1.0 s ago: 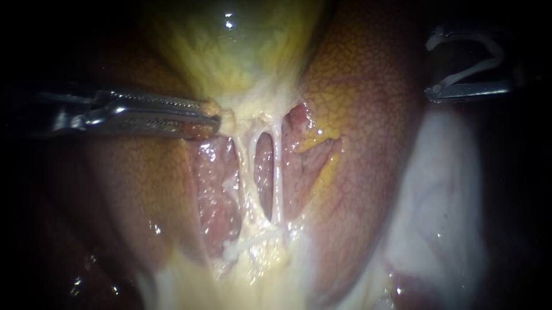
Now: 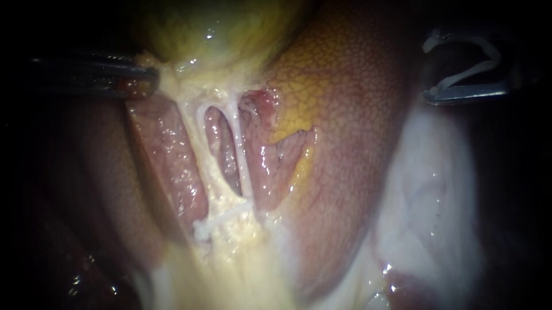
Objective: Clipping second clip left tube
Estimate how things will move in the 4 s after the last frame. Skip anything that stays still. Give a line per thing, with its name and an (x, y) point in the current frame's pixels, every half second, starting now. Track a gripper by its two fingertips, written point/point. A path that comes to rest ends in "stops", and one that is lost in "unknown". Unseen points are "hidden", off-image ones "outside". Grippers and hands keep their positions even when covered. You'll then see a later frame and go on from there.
white surgical clip: (461, 65) (412, 101) (340, 158) (297, 180) (279, 183) (263, 188) (251, 199) (231, 209) (218, 223)
left gripper: (159, 74)/(156, 89) (161, 77)/(158, 91) (164, 80)/(161, 94) (167, 82)/(163, 97) (168, 83)/(165, 98) (169, 84)/(166, 98) (170, 84)/(166, 99) stops
right gripper: (428, 36)/(426, 100) (375, 72)/(379, 143) (302, 128)/(311, 199) (258, 157)/(272, 225) (244, 162)/(257, 226) (231, 169)/(243, 231) (218, 179)/(230, 240) (198, 189)/(210, 252) (182, 205)/(200, 268)

